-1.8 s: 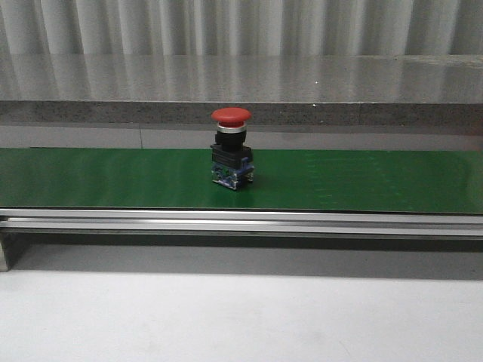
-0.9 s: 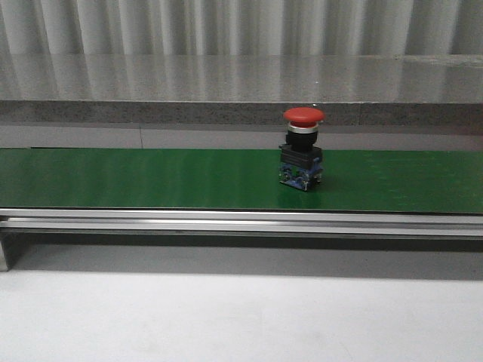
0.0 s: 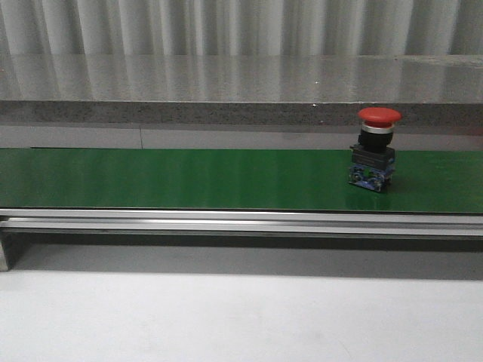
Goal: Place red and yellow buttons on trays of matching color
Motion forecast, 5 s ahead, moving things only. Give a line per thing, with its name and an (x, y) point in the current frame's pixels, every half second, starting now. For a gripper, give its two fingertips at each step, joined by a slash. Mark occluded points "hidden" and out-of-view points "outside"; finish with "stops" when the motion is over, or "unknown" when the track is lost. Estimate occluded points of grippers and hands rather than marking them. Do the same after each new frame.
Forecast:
red push button: (374, 149) (417, 150) (455, 150) (474, 163) hidden hidden hidden hidden hidden hidden hidden

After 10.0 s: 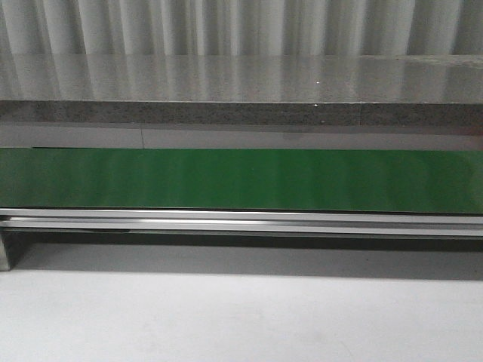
yellow push button: hidden hidden (3, 155) (14, 148) (46, 147) (80, 147) (115, 147) (153, 148) (191, 148) (226, 149) (262, 149)
robot's left gripper: outside outside outside outside/(3, 71) outside outside outside outside outside outside outside

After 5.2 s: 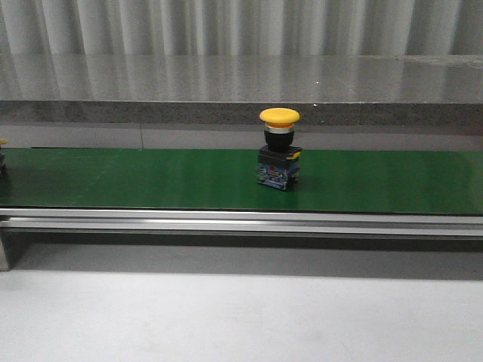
yellow push button: (278, 149) (316, 149) (356, 149) (396, 149) (429, 149) (451, 144) (480, 108) hidden hidden hidden hidden
red push button: (1, 154) (14, 145) (49, 145) (85, 145) (117, 145) (149, 146) (178, 146) (215, 146) (251, 146) (285, 146) (318, 146)
robot's right gripper: outside outside outside outside (432, 111)/outside (440, 140)/(471, 140) outside outside outside outside outside

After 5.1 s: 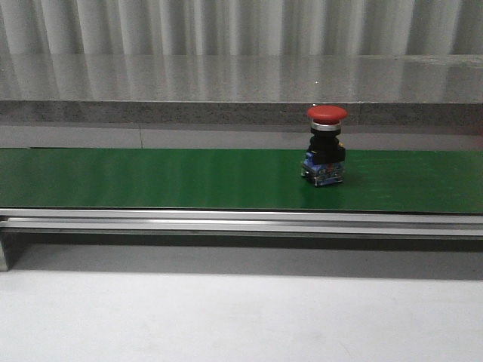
red push button: (325, 146) (364, 147) (405, 147) (440, 148) (471, 154) hidden hidden hidden hidden hidden hidden

